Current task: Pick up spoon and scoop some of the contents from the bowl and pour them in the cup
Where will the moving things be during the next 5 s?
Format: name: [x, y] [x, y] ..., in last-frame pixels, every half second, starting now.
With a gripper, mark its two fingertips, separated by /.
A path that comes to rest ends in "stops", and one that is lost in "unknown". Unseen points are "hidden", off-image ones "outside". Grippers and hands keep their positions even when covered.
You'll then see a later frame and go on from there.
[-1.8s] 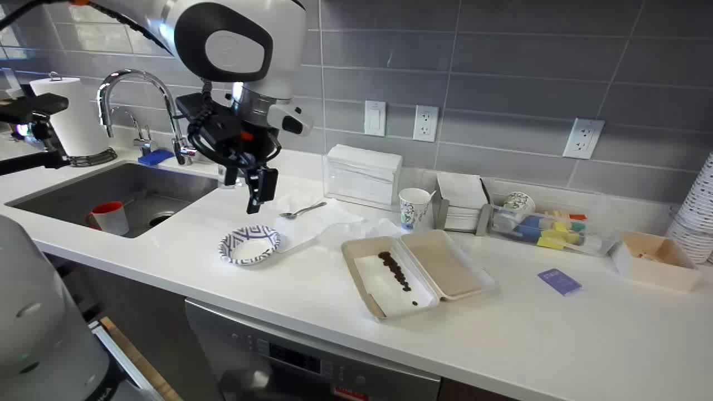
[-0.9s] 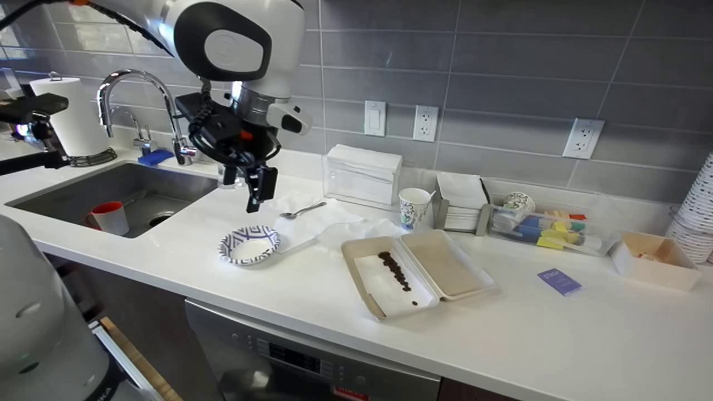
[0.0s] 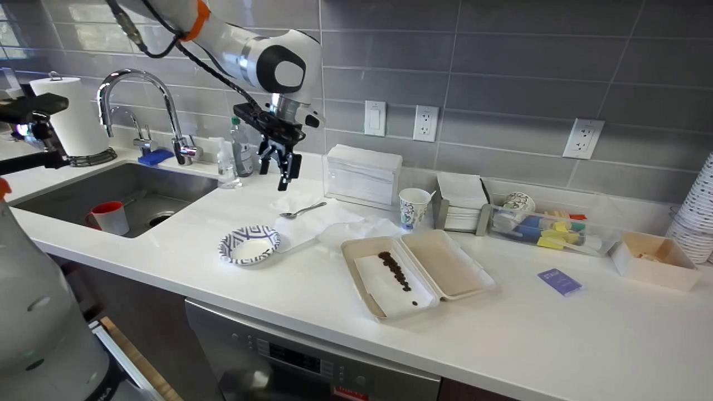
metal spoon: [302, 211] [302, 211] [302, 211] [302, 211] [302, 211] [302, 211] [302, 211] [303, 211] [302, 208] [303, 212] [325, 223]
gripper: [282, 190]/[264, 175] [293, 194]/[277, 180] [295, 196]/[279, 183] [298, 207]/[283, 193] [304, 208]/[292, 197] [304, 209]/[295, 202] [304, 212]/[300, 207] [304, 211]/[303, 209] [305, 209]/[303, 208] [302, 209]/[301, 208] [323, 228]/[323, 226]

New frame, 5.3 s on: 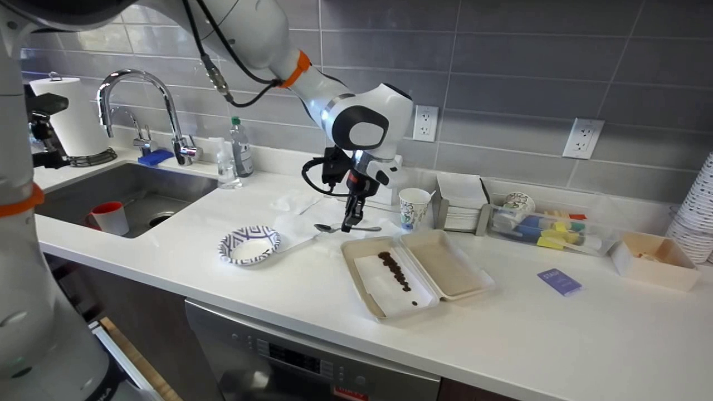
metal spoon: [345, 228] [361, 230] [372, 252] [388, 281] [404, 286] [410, 284] [412, 285] stops
gripper: [345, 231]/[345, 229] [364, 233]/[364, 231] [367, 253]/[368, 251] [385, 286]/[386, 285] [402, 287]/[403, 285] [408, 285]/[410, 284] [409, 285]/[411, 284] [412, 288]/[414, 287] stops

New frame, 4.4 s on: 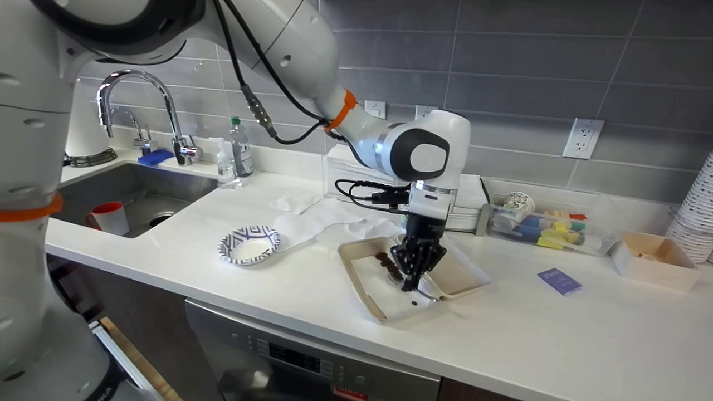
metal spoon: [414, 288] [415, 288] [416, 288] [417, 288] [419, 291] [420, 292] [419, 288] [417, 285] [414, 281] [410, 277] [405, 273]
gripper: [408, 289]/[411, 289] [412, 290]/[415, 290] [412, 289]/[415, 289] [413, 289]/[416, 289] [416, 296]/[420, 296] [416, 293]/[419, 293] [413, 289]/[416, 289] [413, 285]/[416, 285] [410, 281]/[413, 281] [408, 278]/[411, 278] [402, 274]/[405, 274]

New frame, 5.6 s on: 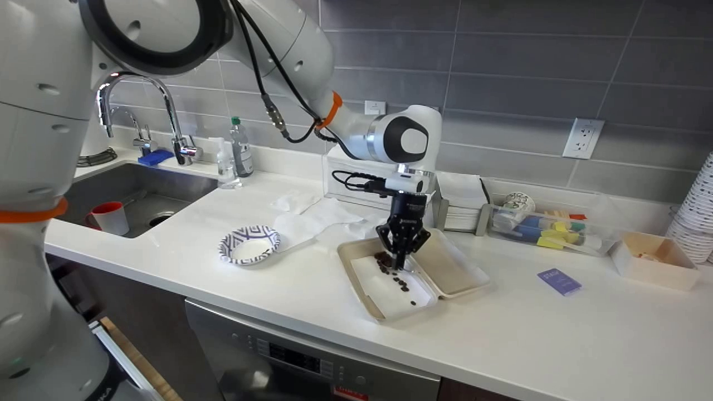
metal spoon: [399, 267] [397, 265] [398, 266] [400, 265] [403, 265] [405, 263] [408, 244] [412, 224] [415, 205] [421, 199] [426, 195]
spoonful of dark beans: [383, 258] [382, 256] [383, 254] [385, 253] [387, 252] [389, 250] [393, 233] [397, 215] [401, 199] [407, 193] [411, 189]
gripper: [396, 269]/[399, 269] [394, 266]/[396, 266] [395, 267]/[397, 267] [397, 269]/[400, 269] [399, 268]/[401, 268] [402, 263]/[404, 263] [407, 248]/[410, 247] [413, 218]/[416, 217] [414, 208]/[416, 208] [420, 200]/[422, 200] [425, 197]/[427, 196]

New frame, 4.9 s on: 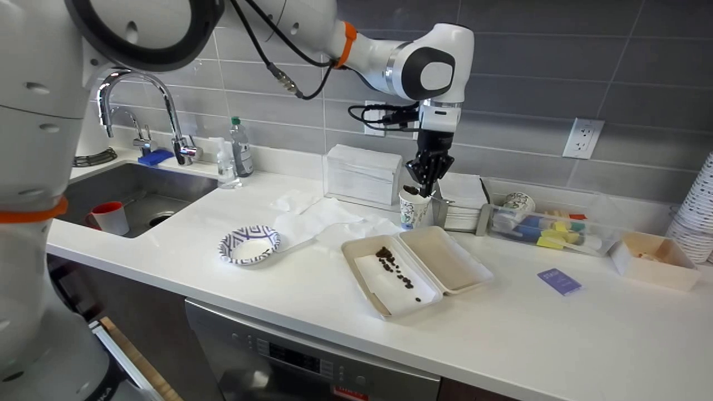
gripper: [424, 197]/[426, 196] [424, 195]/[426, 194] [425, 197]/[427, 196] [430, 189]/[432, 188] [433, 181]/[435, 180] [432, 184]/[434, 183] [433, 191]/[436, 190] [432, 191]/[434, 190] stops

